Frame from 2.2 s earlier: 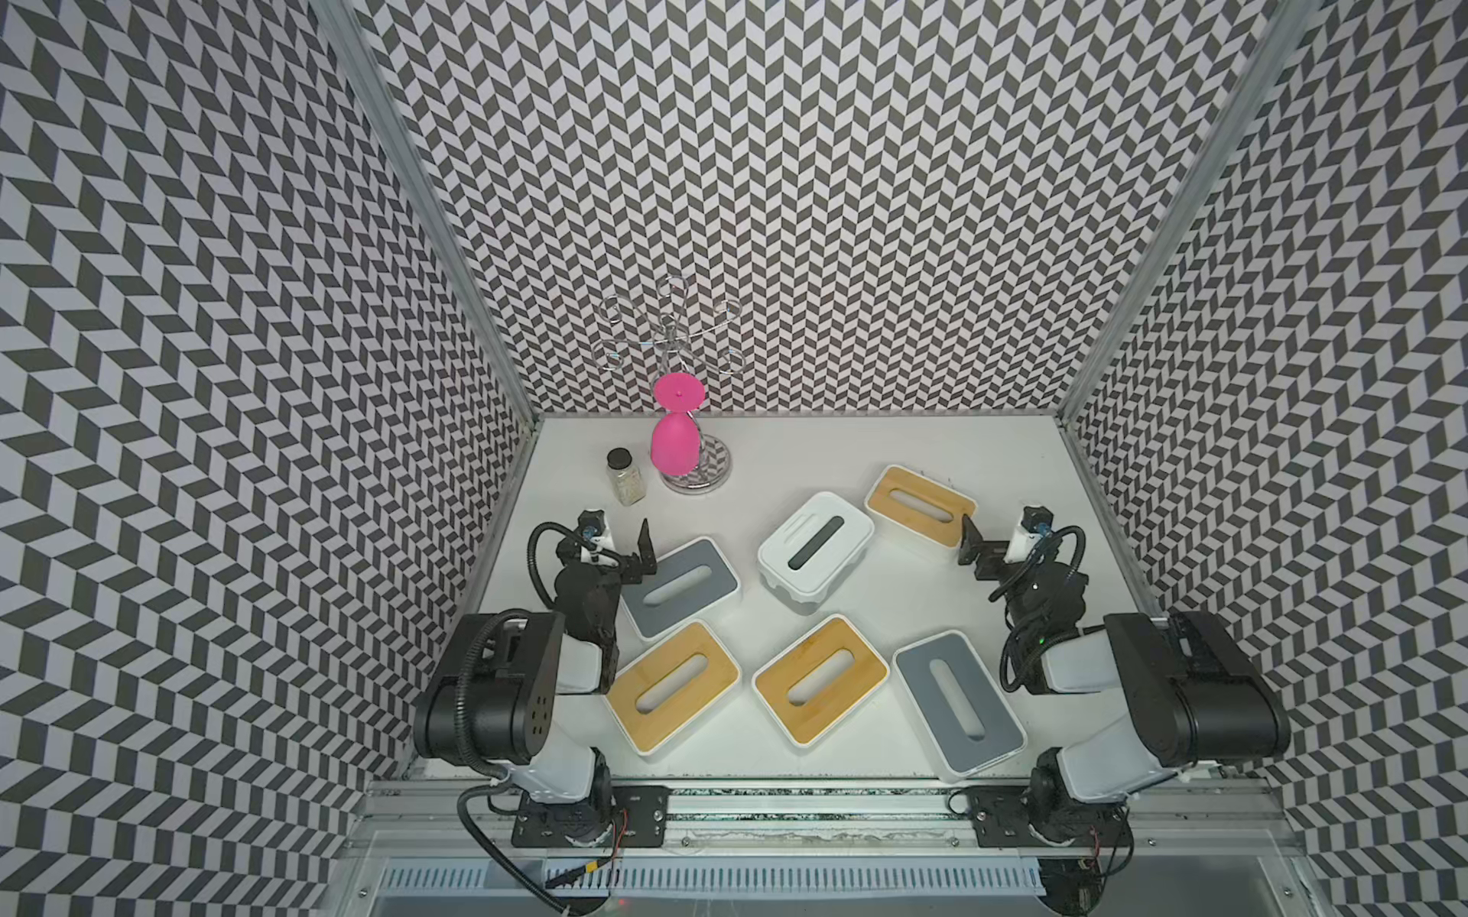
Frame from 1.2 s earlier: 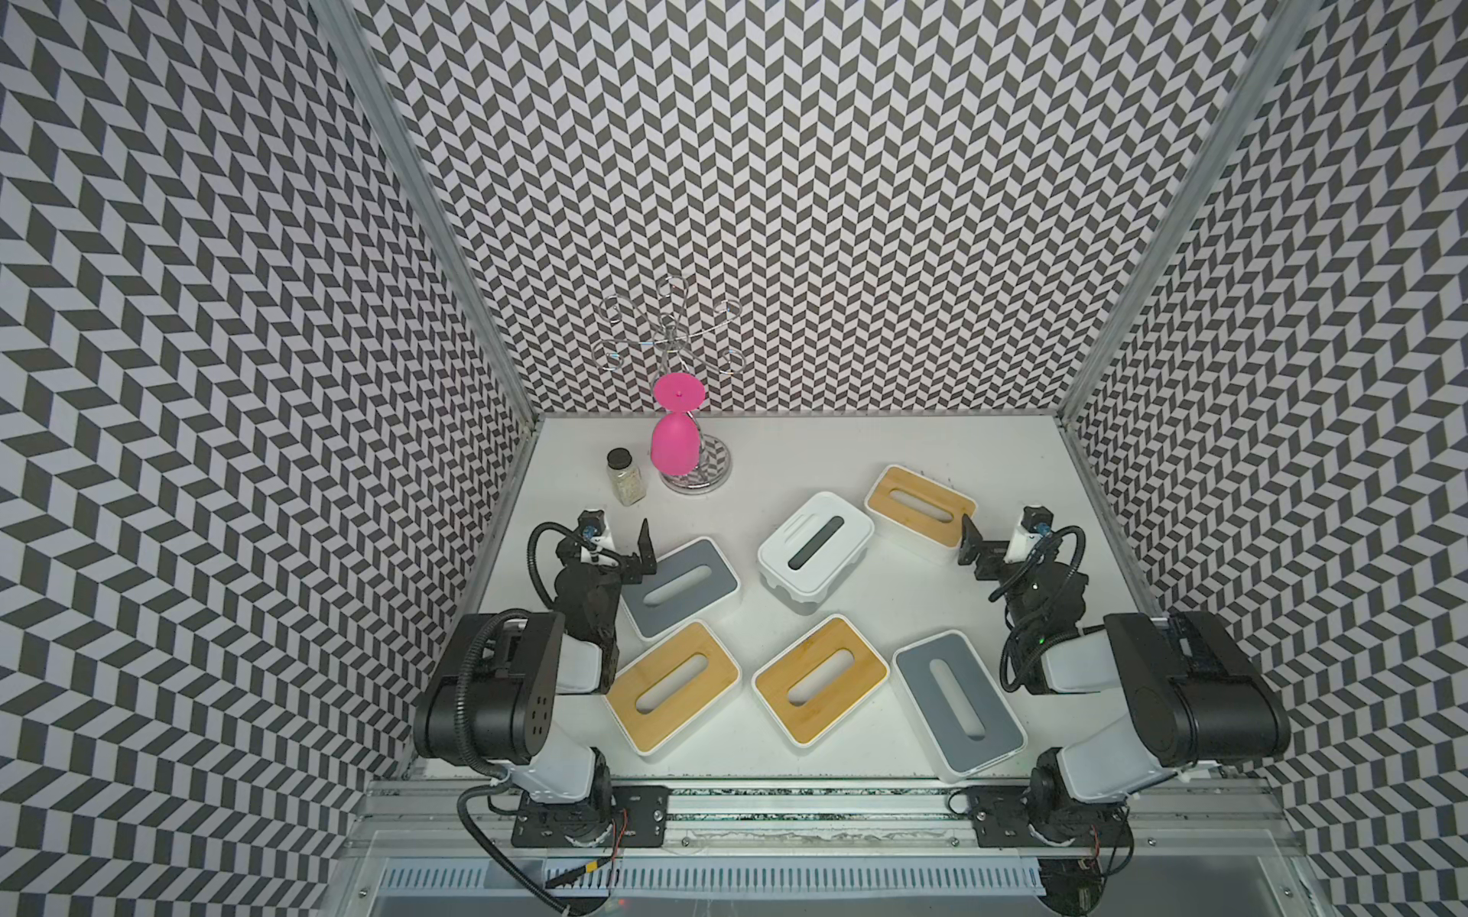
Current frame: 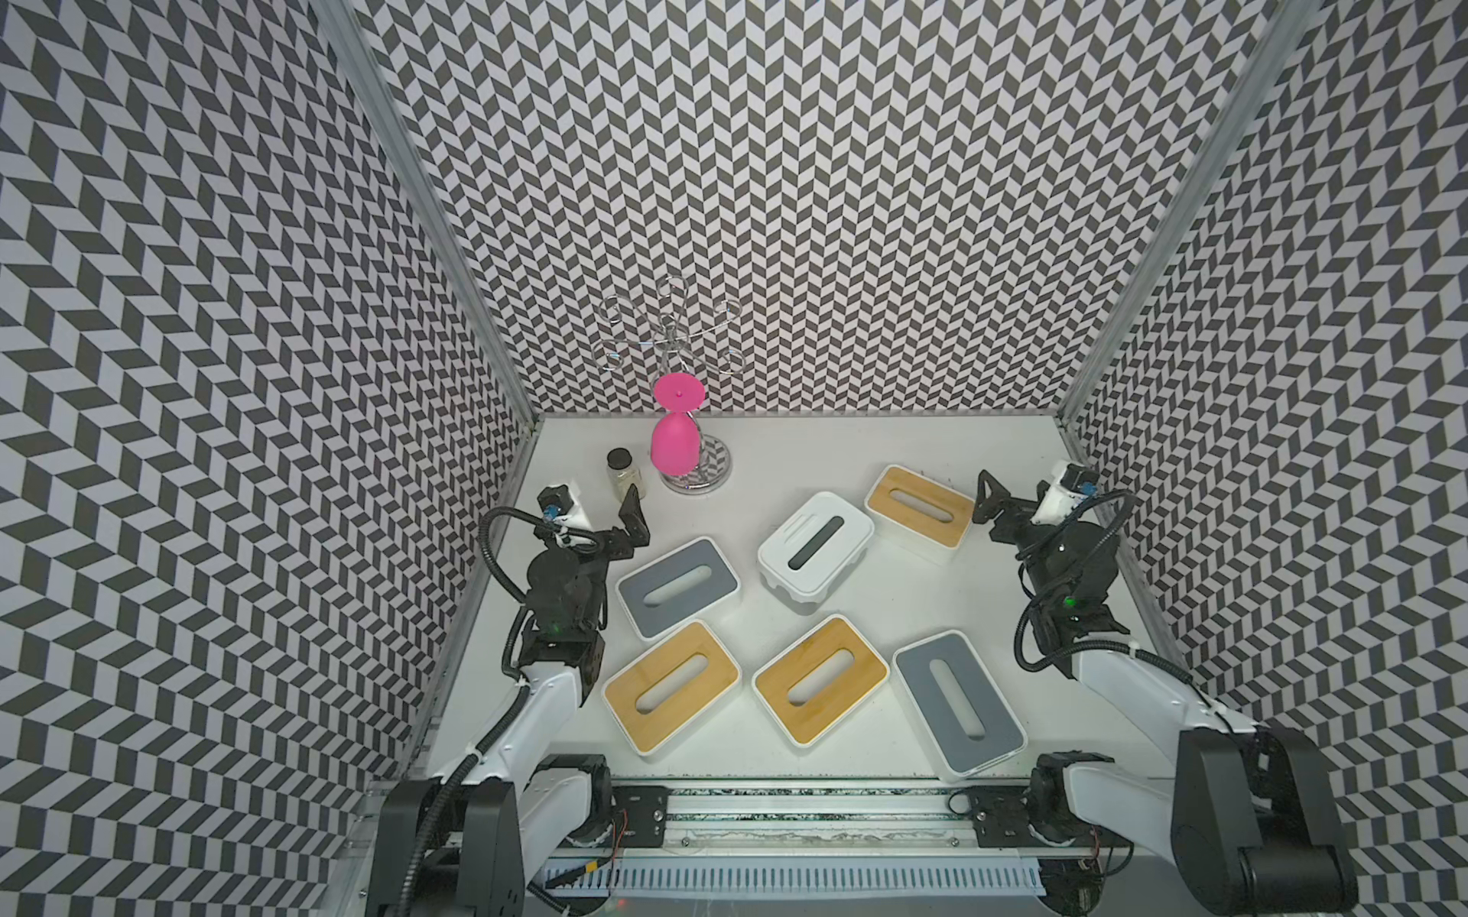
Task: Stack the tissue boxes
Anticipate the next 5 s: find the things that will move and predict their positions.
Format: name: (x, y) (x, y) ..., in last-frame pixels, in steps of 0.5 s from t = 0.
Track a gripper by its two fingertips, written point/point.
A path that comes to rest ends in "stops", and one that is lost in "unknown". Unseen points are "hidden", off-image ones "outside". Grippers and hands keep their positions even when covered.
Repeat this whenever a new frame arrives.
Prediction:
robot's left gripper: (574, 495)/(633, 487) (593, 511)/(640, 493) (661, 535)/(703, 516) (749, 585)/(789, 563) (775, 578)/(817, 555) (771, 559)/(814, 537) (758, 532)/(802, 512) (752, 525)/(797, 507) (746, 530)/(792, 511) (741, 521)/(791, 508) (774, 566)/(825, 573)
robot's right gripper: (981, 473)/(1035, 483) (969, 476)/(1013, 492) (900, 495)/(935, 506) (859, 493)/(892, 505) (835, 498)/(867, 508) (834, 510)/(867, 518) (833, 531)/(866, 538) (825, 539)/(859, 546) (820, 524)/(854, 530) (827, 526)/(866, 529) (867, 490)/(919, 491)

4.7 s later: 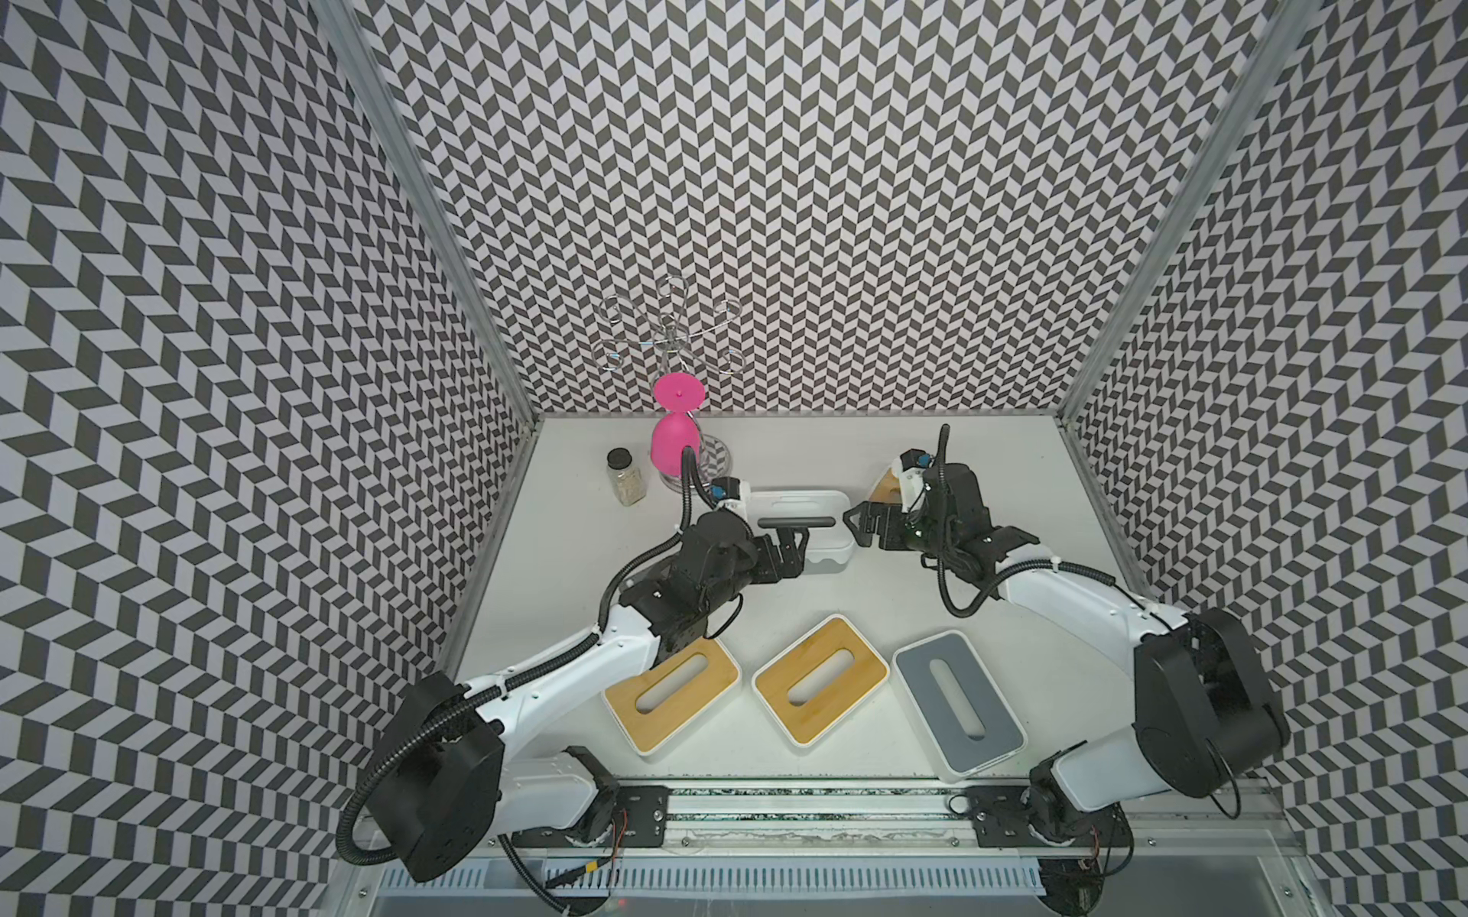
tissue box with wooden lid: (920, 511) (920, 511) (920, 511) (921, 513) (919, 524) (919, 532) (924, 537) (928, 539) (934, 524) (906, 509) (856, 509)
robot's left gripper: (755, 536)/(806, 532) (777, 564)/(826, 579) (772, 566)/(820, 589) (749, 563)/(800, 583) (754, 569)/(804, 591) (749, 563)/(800, 583) (745, 561)/(797, 581) (745, 562)/(797, 581) (743, 555)/(796, 573) (724, 542)/(779, 547) (704, 544)/(757, 539)
robot's right gripper: (846, 515)/(892, 517) (875, 497)/(928, 498) (873, 503)/(923, 504) (870, 505)/(920, 506) (874, 531)/(920, 531) (876, 538)/(915, 536) (882, 530)/(912, 526) (885, 527)/(911, 523) (895, 510)/(923, 508) (866, 493)/(893, 489) (807, 494)/(833, 486)

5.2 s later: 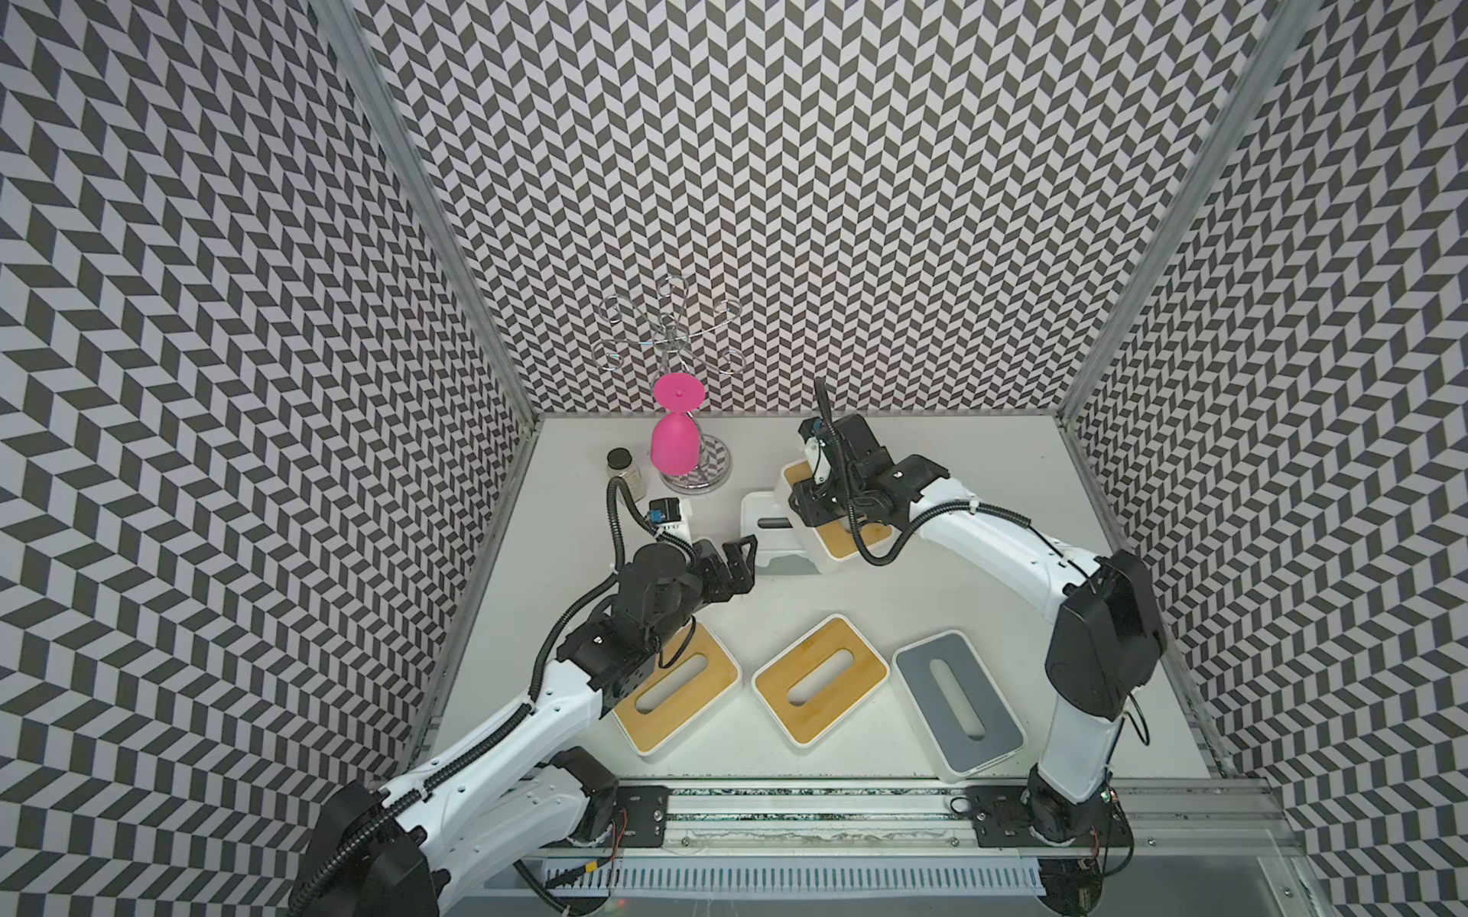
tissue box with wooden lid: (837, 511) (812, 514) stops
robot's left gripper: (702, 545)/(754, 539) (695, 543)/(746, 534) (694, 543)/(745, 534) (695, 528)/(746, 520) (715, 499)/(769, 498) (720, 471)/(770, 471) (750, 457)/(796, 463) (763, 464)/(806, 473) (763, 474)/(806, 485) (757, 491)/(803, 503) (753, 508)/(799, 517)
robot's right gripper: (794, 499)/(819, 490) (772, 503)/(796, 492) (761, 509)/(791, 494) (775, 495)/(818, 475) (804, 532)/(853, 514) (815, 553)/(857, 545) (816, 563)/(855, 562) (809, 561)/(848, 564) (814, 536)/(852, 542) (817, 523)/(858, 531) (815, 520)/(857, 526)

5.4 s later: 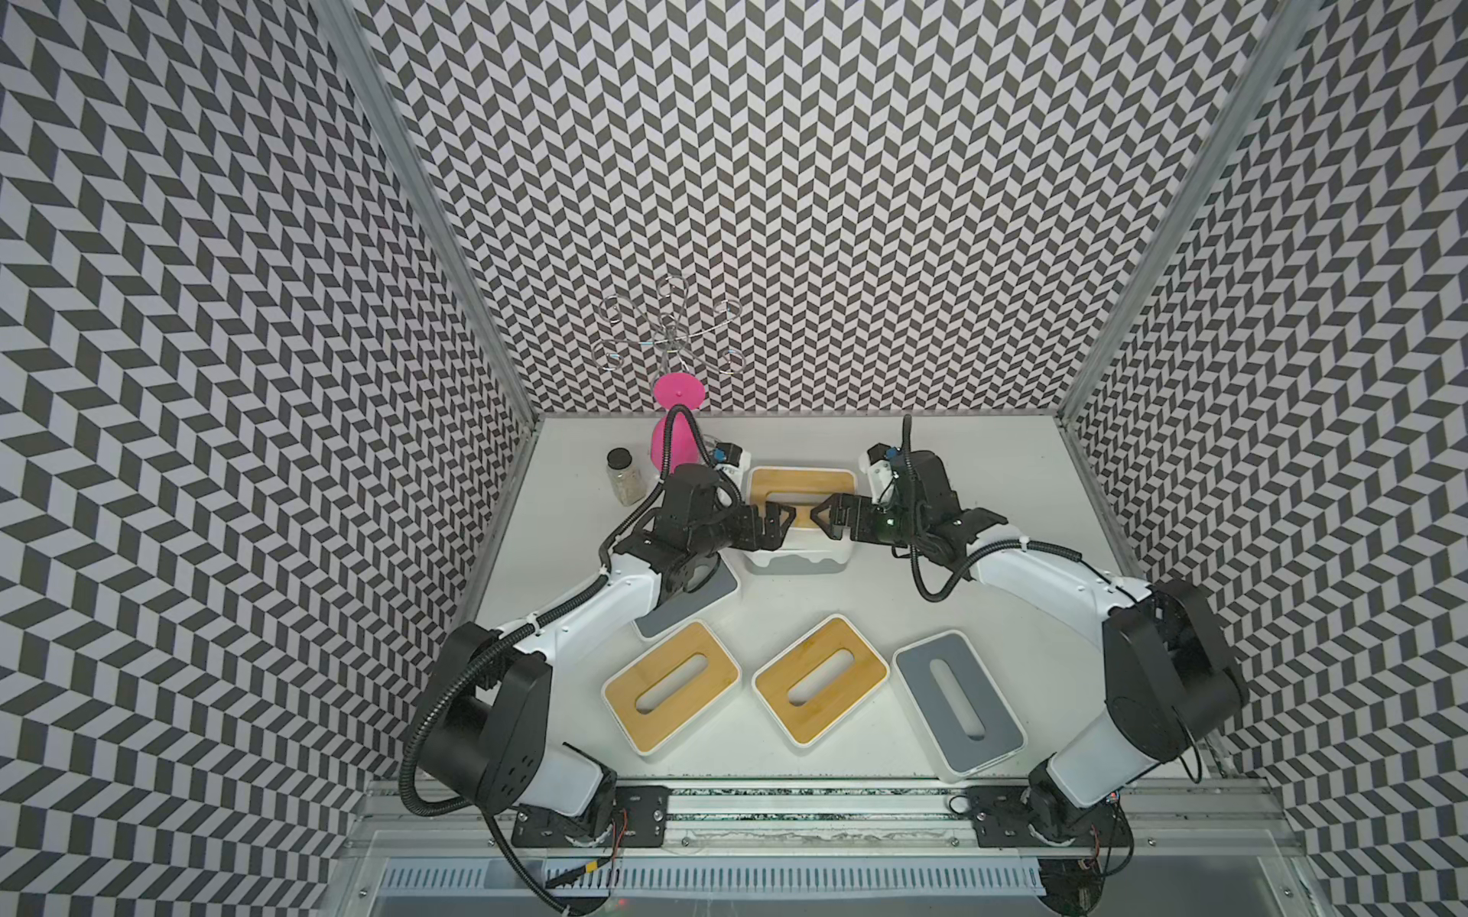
tissue box with grey lid: (679, 587) (679, 587) (679, 587) (679, 587) (679, 587) (679, 587) (679, 587) (671, 583) (659, 576) stops
robot's left gripper: (749, 507)/(796, 513) (749, 503)/(797, 508) (742, 497)/(792, 501) (725, 504)/(776, 508) (719, 546)/(773, 551) (709, 571)/(763, 572) (697, 579)/(751, 576) (687, 575)/(740, 569) (641, 564)/(692, 546) (664, 561)/(719, 553) (658, 571)/(714, 570)
robot's right gripper: (811, 514)/(853, 519) (807, 506)/(849, 510) (813, 504)/(857, 507) (824, 510)/(865, 510) (827, 543)/(861, 537) (810, 587)/(839, 572) stops

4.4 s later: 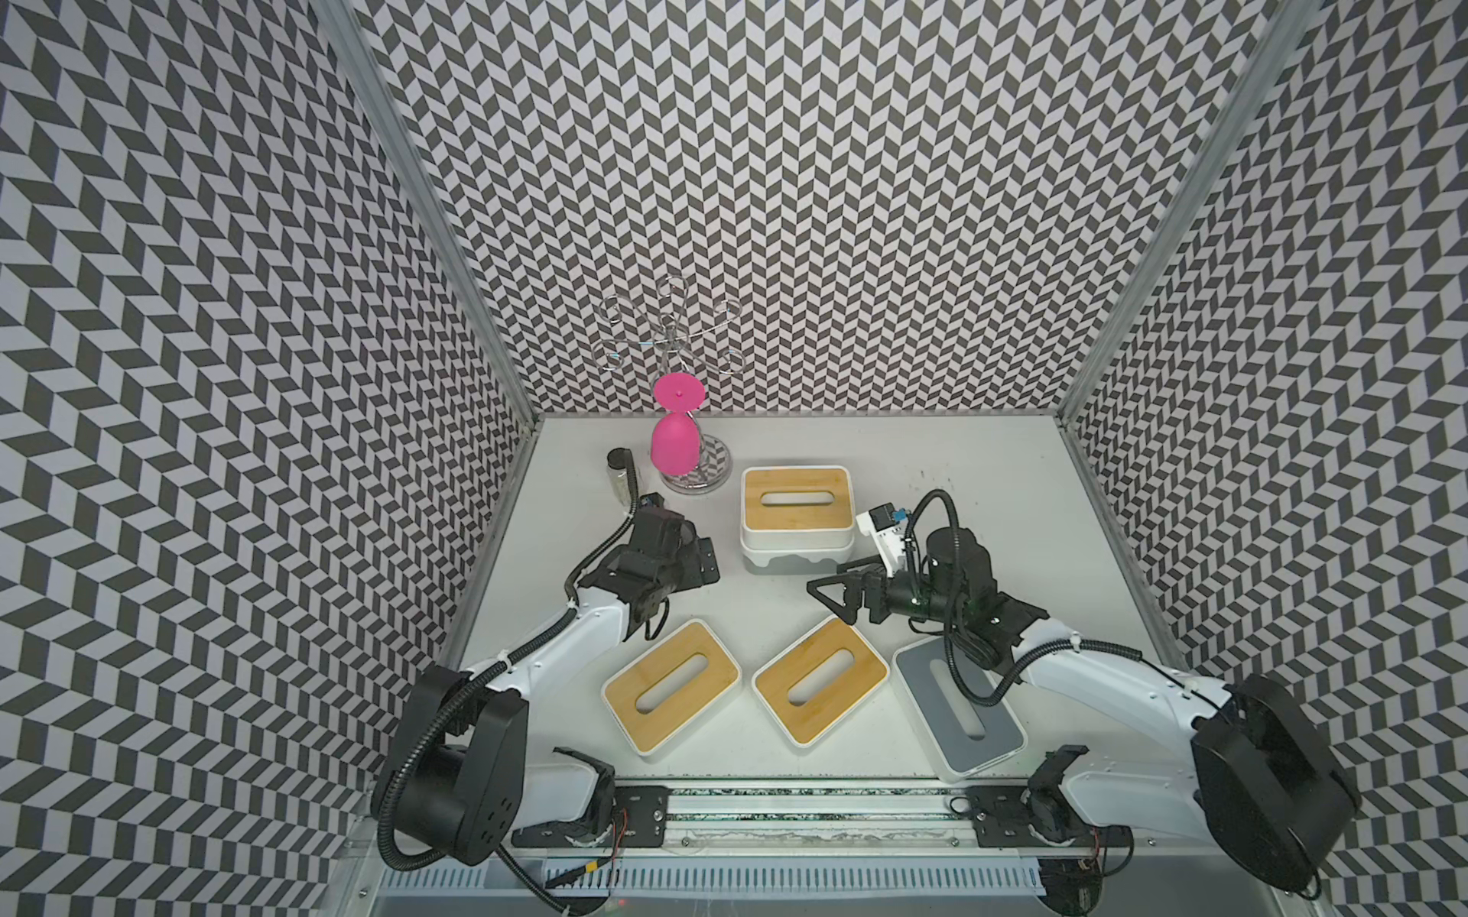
tissue box with grey lid: (651, 571) (654, 571) (650, 571) (645, 573) (645, 575) (645, 579) (645, 576) (655, 550) (722, 562) (773, 556) (786, 551)
robot's left gripper: (657, 566)/(711, 554) (660, 571)/(717, 569) (644, 569)/(699, 567) (650, 564)/(693, 561) (653, 566)/(692, 561) (653, 564)/(682, 559) (649, 559)/(675, 556) (664, 519)/(692, 518) (737, 525)/(766, 537) (797, 556)/(821, 579) (813, 559)/(836, 584)
robot's right gripper: (807, 587)/(835, 571) (807, 589)/(833, 571) (807, 590)/(833, 571) (806, 591)/(832, 573) (806, 592)/(832, 574) (806, 592)/(832, 575) (806, 592)/(832, 578) (818, 576)/(846, 569) (836, 566)/(857, 566) (828, 553)/(844, 554) (828, 555)/(837, 555)

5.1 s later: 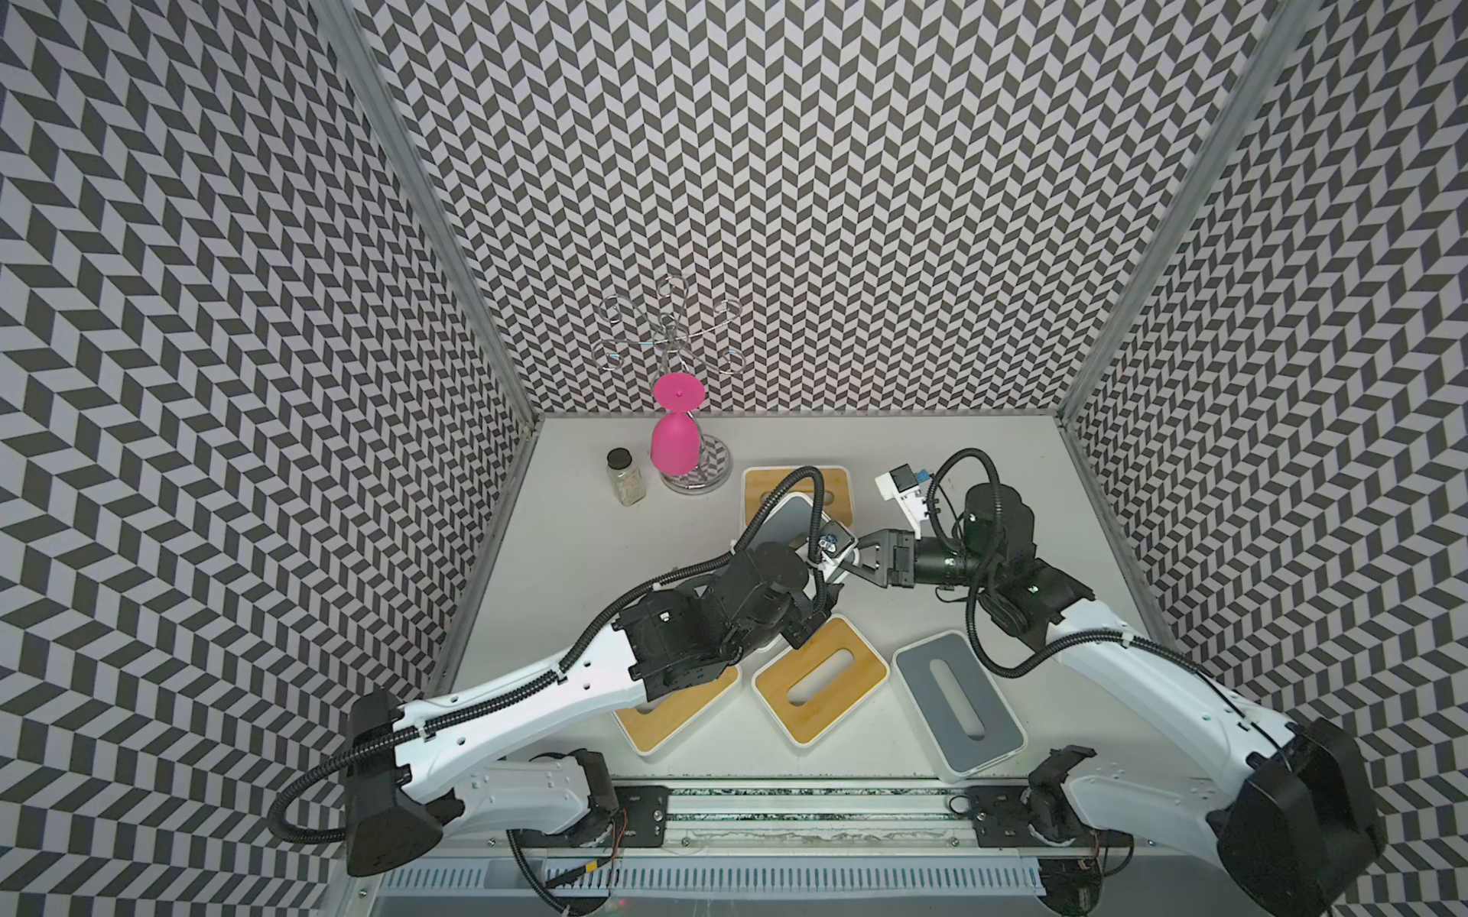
tissue box with grey lid: (787, 550) (789, 548) (798, 534) (796, 505) (803, 481) (803, 481) (801, 477) (796, 475) (801, 481) stops
robot's left gripper: (814, 559)/(837, 584) (818, 560)/(841, 586) (801, 537)/(852, 589) (749, 497)/(818, 532) (694, 458)/(756, 459) (693, 468)/(744, 458) (708, 469)/(755, 458) (720, 480)/(761, 470) (729, 489)/(763, 480) stops
robot's right gripper: (828, 555)/(836, 555) (830, 555)/(836, 557) (837, 542)/(843, 543) (847, 507)/(851, 513) (851, 480)/(855, 495) (842, 480)/(848, 499) (836, 476)/(843, 496) (833, 472)/(841, 493) (828, 474)/(845, 500) (828, 480)/(853, 506) (848, 485)/(877, 510)

